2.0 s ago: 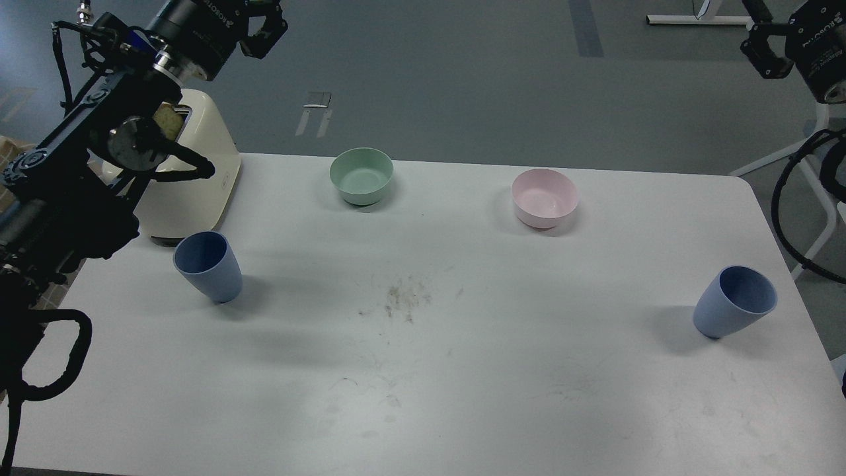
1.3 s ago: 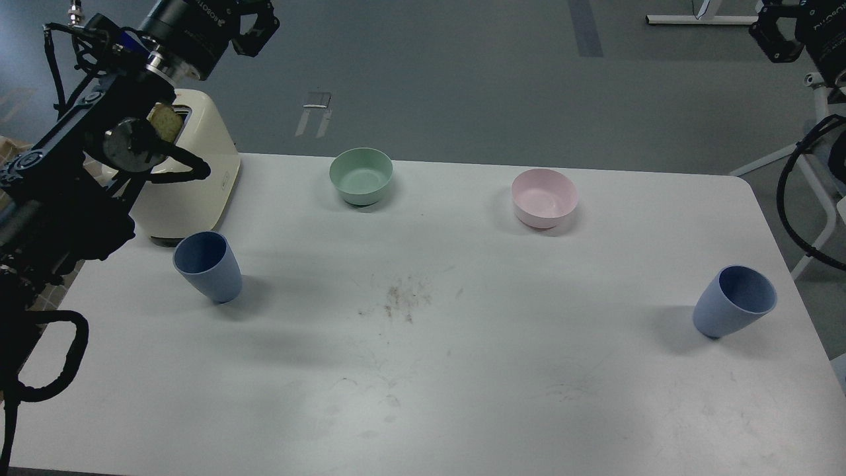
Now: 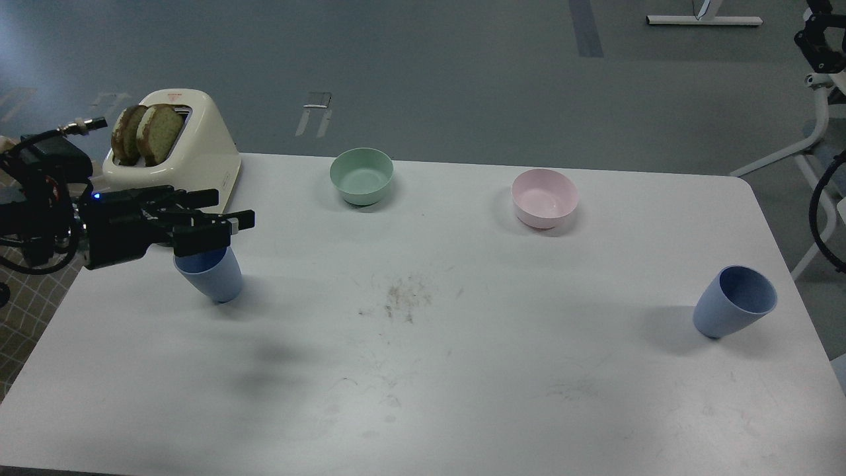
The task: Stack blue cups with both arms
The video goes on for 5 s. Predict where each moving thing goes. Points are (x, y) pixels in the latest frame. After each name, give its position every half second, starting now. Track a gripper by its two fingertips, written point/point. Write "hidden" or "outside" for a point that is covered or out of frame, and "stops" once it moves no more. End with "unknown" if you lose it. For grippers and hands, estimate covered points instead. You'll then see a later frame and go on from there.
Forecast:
blue cup: (209, 266) (209, 266) (209, 266) (221, 245) (316, 247) (417, 251) (474, 255) (457, 257) (441, 259) stops
robot's left gripper: (255, 220)/(222, 200) (209, 233)/(180, 220) (204, 246)/(187, 239) (201, 235)/(201, 235) (332, 131)/(332, 131) (459, 210)/(459, 210) (475, 230)/(475, 230) (469, 230)/(469, 230) (438, 233)/(438, 233) (446, 242)/(428, 219) (471, 80)/(438, 93)

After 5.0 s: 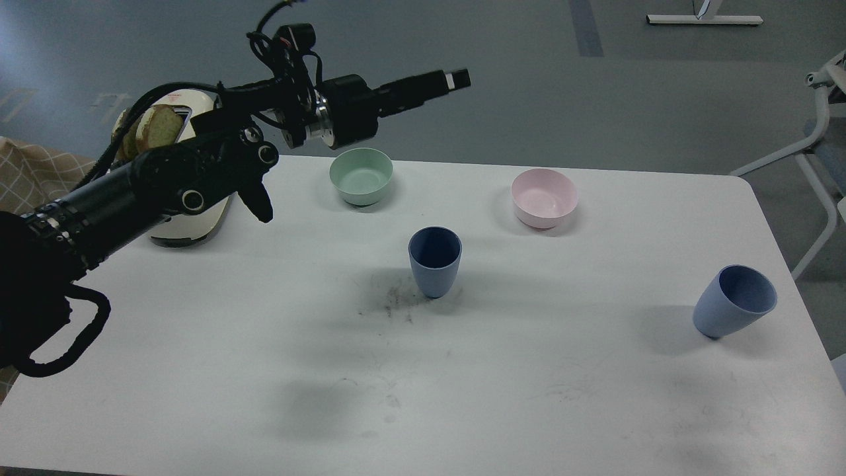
blue cup: (734, 301) (734, 301) (734, 301) (734, 301) (734, 301) (732, 301) (717, 284) (707, 182) (583, 185) (439, 206) (428, 220)
robot's left gripper: (468, 72)/(437, 88) outside outside outside outside outside outside outside outside outside outside
robot's right gripper: outside outside (797, 157)/outside (748, 262)/(804, 262) (726, 285)/(774, 281) (734, 283)/(763, 282) (743, 273)/(743, 273) (742, 170)/(745, 170) (558, 107)/(561, 105) (448, 178)/(452, 175) (437, 195)/(441, 192)

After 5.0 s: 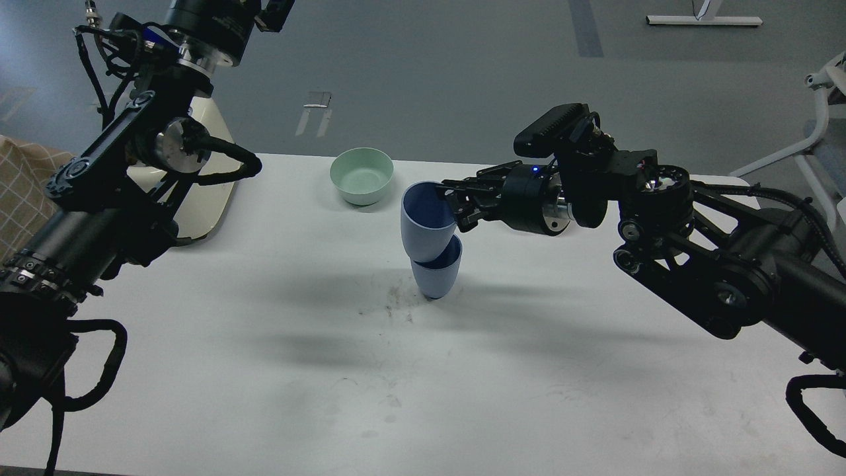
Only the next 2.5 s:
blue cup: (428, 221) (434, 218) (431, 226) (431, 234) (431, 240) (431, 245)
robot's right gripper: (437, 195)/(441, 192) (442, 192)/(447, 188) (439, 200)/(445, 197) (432, 210)/(451, 197) (438, 120)/(487, 105) outside

